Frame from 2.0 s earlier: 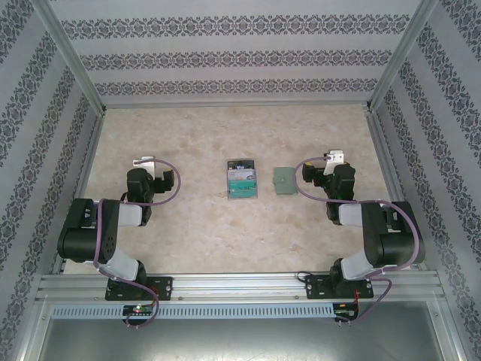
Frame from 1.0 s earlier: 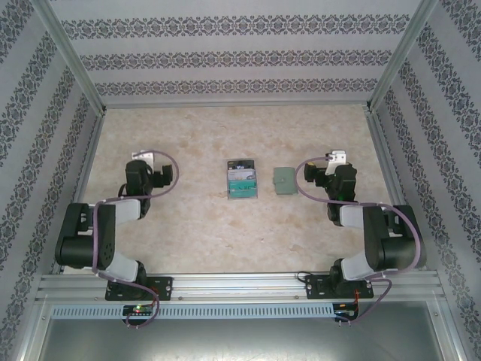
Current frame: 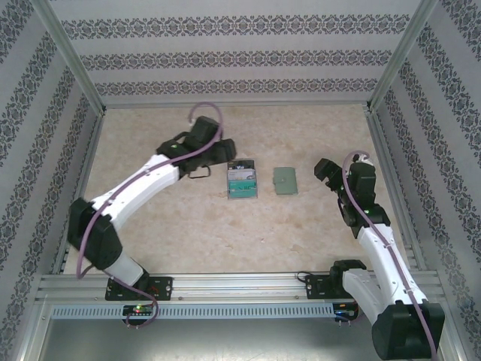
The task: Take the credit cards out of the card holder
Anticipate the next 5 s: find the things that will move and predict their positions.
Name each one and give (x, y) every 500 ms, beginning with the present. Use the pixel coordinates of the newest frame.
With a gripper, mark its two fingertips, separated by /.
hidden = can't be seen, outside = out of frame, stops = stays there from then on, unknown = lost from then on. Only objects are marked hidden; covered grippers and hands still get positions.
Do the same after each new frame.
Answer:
green card holder: (285, 180) (285, 180) (285, 180) (285, 180) (286, 180) (282, 185) (264, 205) (240, 225) (235, 228) (232, 227) (231, 224)
robot's left gripper: (209, 154)/(230, 150) (274, 174)/(288, 175) (278, 177)/(289, 179) (273, 179)/(286, 182) (277, 178)/(283, 180) (277, 181)/(277, 181) (261, 198)/(261, 198) (227, 226)/(227, 226) (230, 224)/(230, 224) (229, 223)/(229, 223) (223, 219)/(223, 219)
robot's right gripper: (323, 163)/(343, 177) (324, 175)/(346, 190) (326, 179)/(348, 194) (326, 179)/(348, 194) (326, 179)/(348, 194) (324, 180)/(346, 195) (309, 181)/(330, 193) (261, 207)/(271, 209) (242, 219)/(243, 219) (236, 225)/(237, 226) (241, 222)/(250, 226)

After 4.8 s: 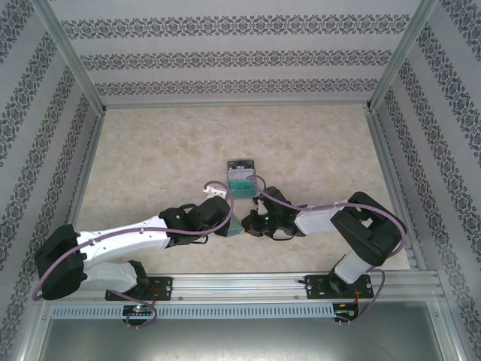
green card holder: (231, 224) (231, 223) (232, 222) (233, 221) (235, 220) (237, 214) (240, 212) (240, 212) (241, 213) (242, 211) (243, 209)
robot's left gripper: (225, 217)/(225, 217) (223, 219)/(223, 219) (225, 218)/(225, 218) (225, 218)/(225, 218) (227, 215)/(227, 215) (230, 211)/(230, 211) (216, 208)/(216, 208) (228, 215)/(237, 216) (235, 214)/(242, 215) (236, 209)/(236, 209) (224, 209)/(224, 209)
robot's right gripper: (241, 229)/(241, 230) (240, 211)/(250, 220) (243, 204)/(253, 216) (239, 207)/(251, 219) (233, 207)/(242, 220) (235, 209)/(237, 213) (246, 208)/(248, 211) (242, 207)/(244, 209) (244, 209)/(246, 211) (245, 206)/(247, 208) (246, 203)/(250, 207)

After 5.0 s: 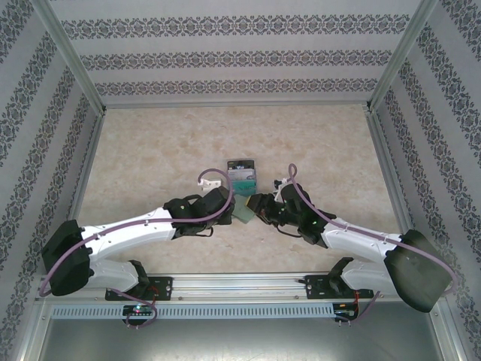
green card holder: (243, 209) (243, 227) (240, 228) (236, 228) (232, 226) (235, 222) (236, 222) (237, 222) (237, 223) (239, 223) (242, 223)
robot's left gripper: (224, 209)/(224, 209) (224, 213)/(224, 213) (220, 216)/(220, 216) (218, 216)/(218, 216) (196, 213)/(214, 213) (220, 223)/(231, 223) (226, 220)/(236, 220) (217, 221)/(226, 220) (225, 223)/(234, 222) (230, 225)/(241, 223) (231, 224)/(248, 222)
robot's right gripper: (246, 203)/(250, 207) (247, 208)/(260, 217) (247, 215)/(260, 221) (249, 220)/(251, 221) (248, 221)/(248, 221) (250, 216)/(251, 216) (251, 216)/(251, 216) (251, 215)/(251, 215) (251, 217)/(252, 217) stops

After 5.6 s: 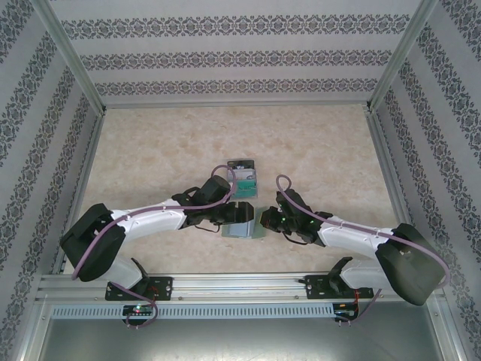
robot's left gripper: (234, 218)/(252, 216) (230, 221)/(248, 219) (232, 223)/(250, 221) (234, 224)/(253, 222) (235, 224)/(254, 222) (237, 225)/(255, 223) (238, 224)/(257, 223) (238, 220)/(255, 220) (235, 219)/(238, 219) (232, 224)/(234, 224) (232, 225)/(233, 225)
robot's right gripper: (262, 220)/(262, 220) (262, 220)/(262, 220) (262, 220)/(263, 220) (263, 221)/(263, 221) (263, 221)/(264, 221) (264, 220)/(264, 221) (264, 220)/(266, 221) (273, 212)/(279, 215) (263, 221)/(271, 223) (260, 223)/(269, 225) (256, 223)/(266, 225)

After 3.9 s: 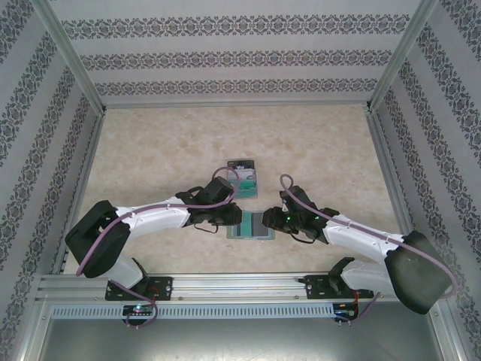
robot's left gripper: (236, 218)/(240, 218) (232, 223)/(234, 223) (232, 225)/(233, 225) (232, 225)/(233, 225) (227, 224)/(228, 224) (226, 227)/(227, 227) (226, 228)/(227, 228) (227, 228)/(228, 227) (224, 225)/(225, 225) (229, 225)/(229, 225) (229, 226)/(230, 226)
robot's right gripper: (264, 220)/(272, 222) (260, 223)/(269, 225) (258, 224)/(267, 225) (254, 222)/(263, 224) (256, 222)/(266, 223) (256, 225)/(267, 226) (252, 224)/(262, 225) (239, 215)/(248, 217) (238, 216)/(246, 217) (251, 218)/(256, 219) (246, 220)/(251, 222)

